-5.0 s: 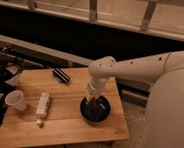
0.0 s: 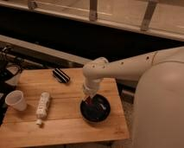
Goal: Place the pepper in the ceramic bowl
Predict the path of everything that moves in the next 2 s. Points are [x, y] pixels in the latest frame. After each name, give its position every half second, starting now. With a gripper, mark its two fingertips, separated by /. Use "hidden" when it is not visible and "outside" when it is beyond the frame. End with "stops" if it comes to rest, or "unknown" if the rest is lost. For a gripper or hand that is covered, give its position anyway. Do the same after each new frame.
red pepper: [89, 100] [89, 100] [92, 102] [98, 103] [98, 103]
robot's right gripper: [84, 99]/[90, 97] [84, 99]/[90, 97] [90, 99]/[92, 99] [92, 101]/[103, 99] [88, 102]/[103, 98]

